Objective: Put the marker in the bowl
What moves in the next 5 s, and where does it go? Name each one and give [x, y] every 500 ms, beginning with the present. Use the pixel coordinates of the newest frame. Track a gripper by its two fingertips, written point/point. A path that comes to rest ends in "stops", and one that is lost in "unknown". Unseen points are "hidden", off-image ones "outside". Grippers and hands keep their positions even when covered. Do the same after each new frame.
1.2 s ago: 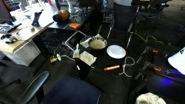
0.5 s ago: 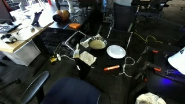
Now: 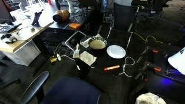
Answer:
orange marker: [112, 68] [112, 68] [112, 68] [112, 68] [112, 68] [112, 68] [112, 68] [112, 68] [111, 67] [110, 67] [109, 65]
black robot gripper: outside outside [120, 39]/[132, 46] [119, 41]/[131, 48] [119, 43]/[131, 51] [116, 48]/[127, 56] [112, 53]/[122, 62] [108, 59]/[118, 67] [108, 61]/[115, 67] [108, 63]/[113, 68] [107, 64]/[109, 66]

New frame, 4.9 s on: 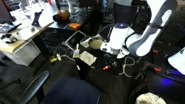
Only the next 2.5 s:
orange marker: [110, 66] [103, 53] [99, 39] [98, 36] [97, 38] [97, 42]
black robot gripper: [108, 65]/[110, 68] [101, 52]/[102, 54] [97, 38]/[98, 40] [96, 35]/[96, 37] [96, 37]/[95, 39] [97, 37]/[95, 41]

